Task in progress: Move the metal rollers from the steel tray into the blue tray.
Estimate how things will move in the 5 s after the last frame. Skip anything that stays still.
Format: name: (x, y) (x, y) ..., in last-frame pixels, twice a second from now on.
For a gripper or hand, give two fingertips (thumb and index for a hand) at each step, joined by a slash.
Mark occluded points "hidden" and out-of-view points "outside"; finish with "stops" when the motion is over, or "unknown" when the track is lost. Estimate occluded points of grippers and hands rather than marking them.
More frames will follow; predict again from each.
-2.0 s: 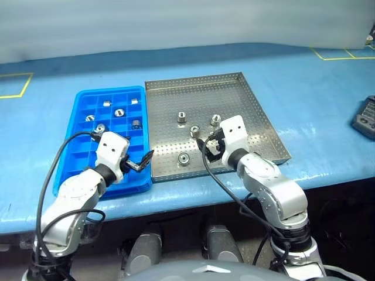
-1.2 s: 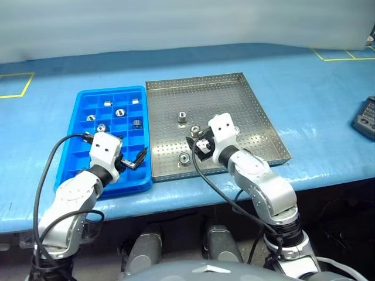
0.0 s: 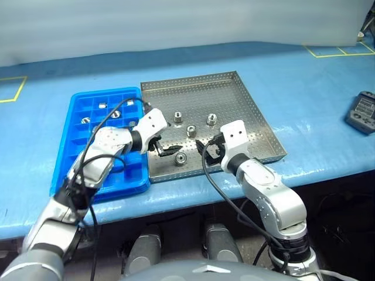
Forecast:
metal roller: (180, 158) (175, 159) (140, 147) (105, 135) (82, 134) (88, 143) (82, 146) (76, 149) (76, 149) (80, 147) hidden
metal roller: (191, 131) (185, 131) hidden hidden (198, 131) (196, 131) (191, 131) (182, 128) (161, 118) (129, 119) (107, 149)
metal roller: (178, 118) (171, 118) (177, 117) (183, 117) (186, 117) (183, 117) (179, 117) hidden hidden (178, 117) (185, 117)
metal roller: (212, 119) (205, 118) (210, 119) (216, 120) (219, 121) (217, 120) (211, 119) (206, 118) (206, 118) (211, 119) (219, 121)
metal roller: hidden (222, 129) (227, 130) (233, 131) (236, 132) (234, 131) (230, 130) hidden hidden (229, 130) (236, 132)
left gripper: (169, 124)/(182, 147) (174, 149)/(178, 169) (137, 141)/(145, 153) (99, 133)/(111, 138) (72, 133)/(90, 132) (80, 128)/(113, 128) (153, 112)/(176, 123) (170, 118)/(192, 123) (152, 111)/(170, 113) (121, 116)/(136, 115) (98, 146)/(114, 145)
right gripper: (196, 140)/(221, 132) (196, 143)/(221, 135) (178, 143)/(202, 130) (161, 142)/(182, 124) (147, 143)/(168, 122) (154, 141)/(177, 122) (182, 134)/(207, 121) (185, 134)/(210, 122) (180, 134)/(205, 122) (172, 138)/(195, 124) (163, 143)/(185, 128)

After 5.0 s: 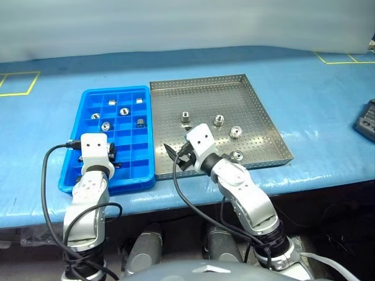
metal roller: hidden (90, 142) (85, 144) (73, 151) (71, 153) (78, 148) (93, 140) (97, 138) (87, 143) (83, 145) (84, 145)
metal roller: (107, 149) hidden (101, 161) (92, 167) (88, 170) hidden (110, 157) (113, 155) (104, 160) stops
metal roller: (185, 117) (185, 117) (181, 117) (171, 118) (154, 111) (118, 107) (84, 148) (86, 175) (81, 177) stops
metal roller: (219, 121) (219, 121) (215, 120) (205, 118) (203, 118) (209, 119) (222, 121) (227, 122) hidden hidden (206, 121)
metal roller: (236, 132) (236, 132) (232, 131) (222, 128) (220, 127) (226, 129) (239, 133) (242, 135) (234, 131) stops
metal roller: (237, 156) (237, 156) (233, 155) (227, 153) hidden (228, 153) (239, 157) (243, 160) hidden hidden hidden
left gripper: (98, 146)/(114, 145) (97, 127)/(134, 126) (141, 104)/(169, 105) (157, 110)/(178, 112) (147, 110)/(161, 111) (111, 106)/(126, 105) (77, 148)/(94, 146) (88, 165)/(107, 164) (134, 131)/(161, 139) (162, 136)/(188, 148) (169, 142)/(193, 156)
right gripper: (163, 143)/(185, 128) (163, 144)/(185, 128) (171, 141)/(194, 127) (176, 141)/(200, 128) (174, 140)/(198, 128) (161, 143)/(183, 127) (134, 153)/(153, 132) (136, 154)/(156, 134) (183, 117)/(213, 113) (200, 113)/(232, 117) (201, 116)/(234, 120)
hand on the right: outside outside outside outside outside outside outside outside outside (231, 118)/(221, 111) (216, 116)/(206, 108)

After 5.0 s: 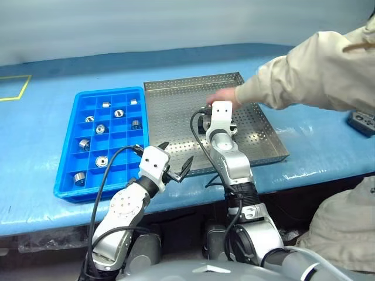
metal roller: (84, 145) (85, 144) (86, 144) (86, 144) (87, 143) (91, 141) (105, 134) (114, 131) (100, 138) (87, 144) (88, 143)
metal roller: (101, 162) (102, 161) (103, 161) (103, 160) (104, 160) (107, 159) (120, 152) (127, 149) hidden (104, 161) (104, 160)
metal roller: (80, 179) (80, 179) (80, 178) (81, 177) (82, 177) (85, 174) (98, 166) hidden (93, 170) (82, 177) (83, 177)
metal roller: (206, 121) (180, 124) (180, 124) (180, 123) (182, 124) (153, 102) (138, 124) (146, 131) (133, 136) (123, 139) (123, 139)
metal roller: (231, 131) (232, 131) (232, 131) (233, 131) (234, 131) (237, 132) (251, 138) (258, 141) (255, 140) hidden hidden
metal roller: hidden hidden hidden (234, 155) (236, 156) (238, 157) (250, 163) (256, 166) (253, 165) hidden hidden
left gripper: (169, 142)/(193, 156) (171, 145)/(195, 159) (172, 145)/(196, 159) (172, 148)/(195, 161) (171, 148)/(194, 162) (141, 139)/(168, 145) (123, 148)/(152, 150) (127, 144)/(156, 147) (140, 140)/(169, 145) (150, 138)/(176, 145) (150, 139)/(176, 146)
right gripper: (201, 116)/(234, 120) (200, 119)/(233, 123) (191, 110)/(224, 112) (172, 117)/(204, 113) (176, 125)/(189, 121) (148, 106)/(159, 98) (134, 129)/(144, 120) (141, 131)/(155, 118) (181, 117)/(210, 116) (217, 120)/(248, 127) (222, 125)/(253, 134)
hand on the right: (216, 116)/(206, 108) (182, 111)/(171, 96) outside outside outside outside outside outside outside (330, 174)/(321, 163) (236, 126)/(228, 122)

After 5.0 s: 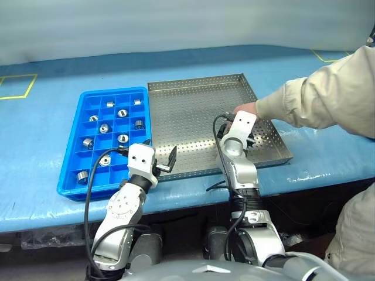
metal roller: hidden (232, 111) hidden hidden hidden (235, 110) hidden hidden (185, 124) stops
white handheld controller: hidden hidden hidden (12, 171) (39, 170) (53, 160) (10, 190) hidden hidden hidden hidden
right gripper: (222, 125)/(253, 134) (221, 125)/(251, 134) (209, 100)/(239, 107) (219, 101)/(247, 107) (221, 108)/(248, 115) (226, 112)/(246, 119) (221, 112)/(236, 116) (211, 112)/(231, 117) (203, 114)/(230, 119) (204, 114)/(234, 121) (176, 110)/(208, 110)
hand on the left: outside outside outside (12, 168)/(42, 166) (56, 164)/(73, 166) (70, 156)/(83, 163) (16, 193)/(37, 190) outside outside outside outside
hand on the right: (236, 126)/(228, 122) (242, 107)/(235, 101) (356, 231)/(355, 224) outside outside (363, 212)/(358, 202) (242, 111)/(233, 101) (220, 120)/(210, 111) (196, 126)/(182, 120) (248, 93)/(238, 84) outside

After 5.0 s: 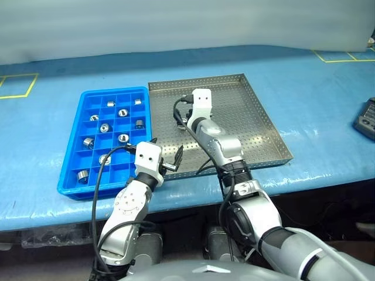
metal roller: (88, 143) (91, 142) (91, 142) (88, 143) (98, 138) (100, 136) (94, 140) (81, 147) (81, 147) (84, 145) (91, 142)
metal roller: (105, 160) (107, 159) (107, 159) (104, 160) (113, 155) (115, 154) (110, 157) (98, 163) (98, 163) (101, 162) (107, 159)
metal roller: (83, 176) (85, 174) (85, 174) (82, 176) (91, 170) (93, 169) (87, 173) (77, 181) (77, 181) (80, 179) (84, 175)
metal roller: (123, 139) (125, 138) (125, 138) (122, 138) (132, 135) (134, 135) (128, 136) (117, 141) (117, 141) (120, 140) (125, 138)
metal roller: (182, 124) (183, 124) (186, 122) (176, 105) (145, 121) (146, 145) (145, 152) (135, 154) (135, 154) (138, 153) (143, 152)
metal roller: hidden (237, 157) (237, 157) (236, 156) (243, 160) (245, 161) hidden (229, 153) (230, 154) (221, 150) (177, 133)
left gripper: (156, 138)/(182, 145) (154, 141)/(180, 148) (155, 140)/(181, 147) (154, 139)/(180, 147) (138, 146)/(167, 153) (149, 156)/(175, 167) (158, 142)/(184, 155) (179, 138)/(202, 156) (186, 144)/(208, 161) (173, 145)/(198, 159) (137, 145)/(165, 154)
right gripper: (176, 110)/(208, 110) (177, 123)/(192, 120) (180, 122)/(194, 119) (169, 107)/(183, 103) (141, 125)/(151, 117) (141, 149)/(152, 140) (188, 124)/(220, 118) (214, 146)/(241, 139) (221, 155)/(241, 149) (215, 152)/(228, 146) (171, 136)/(183, 128)

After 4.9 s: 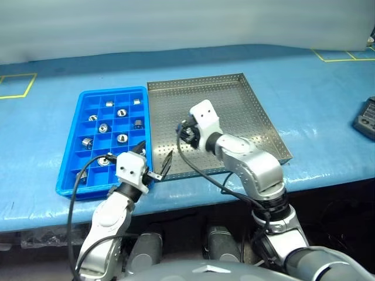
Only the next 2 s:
metal roller: (87, 143) (104, 135) (121, 128) (102, 137) (83, 146)
metal roller: (104, 160) (118, 153) (132, 147) (116, 155) (100, 162)
metal roller: (81, 177) (97, 166) (111, 158) (94, 169) (78, 179)
metal roller: (122, 139) (137, 133) (150, 130) hidden hidden
metal roller: (140, 153) (154, 149) hidden hidden (134, 154)
metal roller: (186, 130) (140, 143) (144, 161) hidden hidden
left gripper: (145, 140)/(172, 150) (102, 163)/(137, 169) (96, 168)/(131, 170) (108, 149)/(140, 151) (120, 130)/(149, 133)
right gripper: (180, 133)/(192, 125) (134, 148)/(145, 138) (132, 164)/(148, 150) (161, 153)/(181, 141) (189, 142)/(214, 132)

